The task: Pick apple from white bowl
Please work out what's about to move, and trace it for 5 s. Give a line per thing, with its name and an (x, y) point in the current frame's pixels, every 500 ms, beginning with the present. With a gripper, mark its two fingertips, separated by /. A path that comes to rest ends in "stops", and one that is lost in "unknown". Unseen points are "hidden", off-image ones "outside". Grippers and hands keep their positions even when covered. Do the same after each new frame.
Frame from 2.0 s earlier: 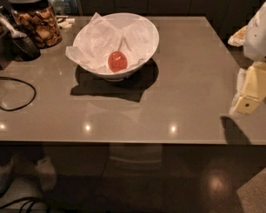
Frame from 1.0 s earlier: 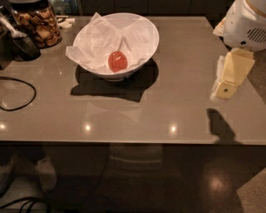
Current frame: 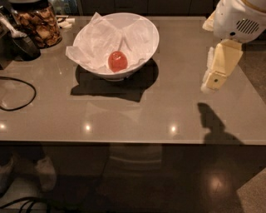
robot gripper: (207, 91)/(205, 80) (187, 72)/(186, 61) (184, 69)/(183, 58) (167, 57)/(167, 46) (166, 55)/(165, 44) (158, 51)/(157, 41) (150, 47)/(149, 37) (138, 47)/(137, 37) (127, 47)/(127, 38) (123, 48)/(123, 39) (119, 48)/(119, 40)

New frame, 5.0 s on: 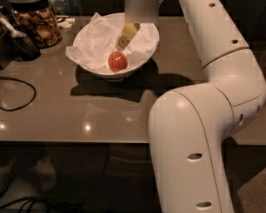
robot gripper: (119, 48)/(119, 40) (119, 51)/(120, 42) (121, 56)/(121, 47) (121, 61)/(121, 50) (121, 63)/(121, 51) (119, 64)/(119, 52) (117, 65)/(118, 52) (116, 66)/(117, 54) (116, 68)/(117, 55) (116, 69)/(116, 56) (116, 68)/(117, 57)

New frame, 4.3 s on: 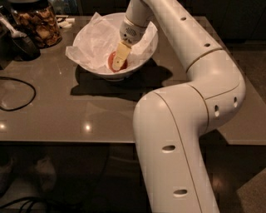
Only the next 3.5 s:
red apple: (118, 62) (118, 62) (118, 61) (118, 61) (118, 61) (114, 56) (110, 52) (107, 46)
robot gripper: (116, 69)/(116, 55) (116, 68)/(117, 56) (116, 68)/(117, 58) (116, 68)/(117, 58) (116, 68)/(117, 59) (113, 63)/(113, 53) (109, 58)/(110, 49) (107, 53)/(108, 43)

